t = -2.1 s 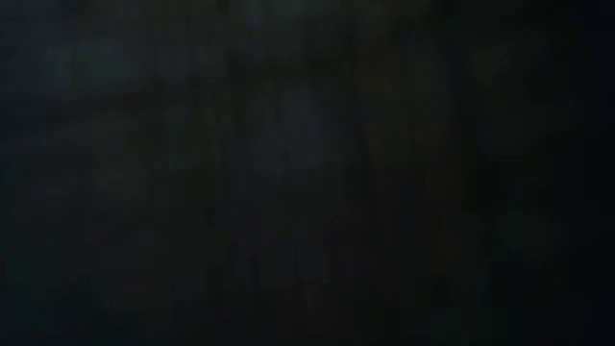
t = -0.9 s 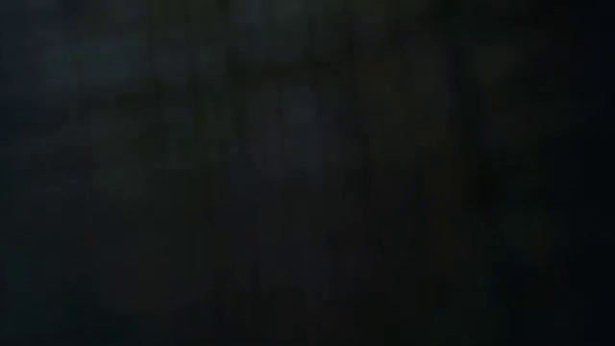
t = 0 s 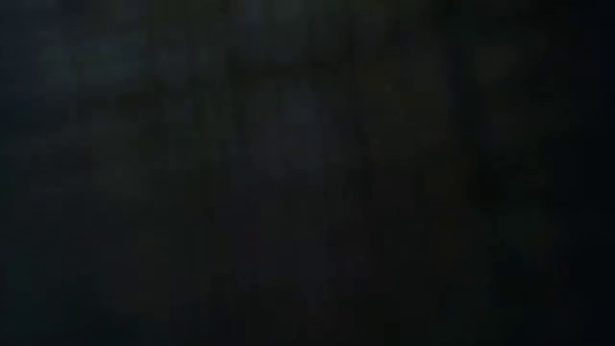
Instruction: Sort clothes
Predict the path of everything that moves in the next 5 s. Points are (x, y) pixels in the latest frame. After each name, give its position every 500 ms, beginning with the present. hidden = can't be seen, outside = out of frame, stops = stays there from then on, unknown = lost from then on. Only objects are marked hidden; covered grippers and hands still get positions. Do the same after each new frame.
dark plaid cloth: (307, 173) (307, 173) (307, 173) (307, 173) (307, 173) (307, 173) (307, 173) (311, 169) (325, 153) (325, 156) (331, 147)

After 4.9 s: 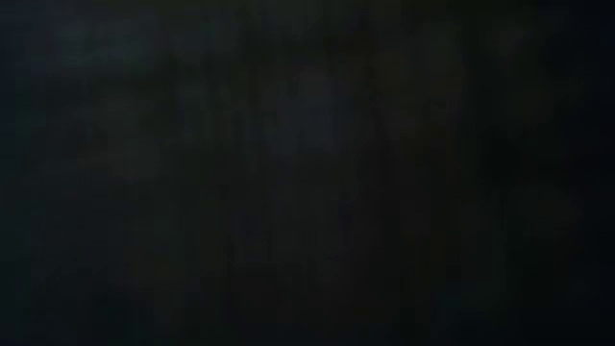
dark plaid cloth: (327, 158) (346, 106) (350, 100) stops

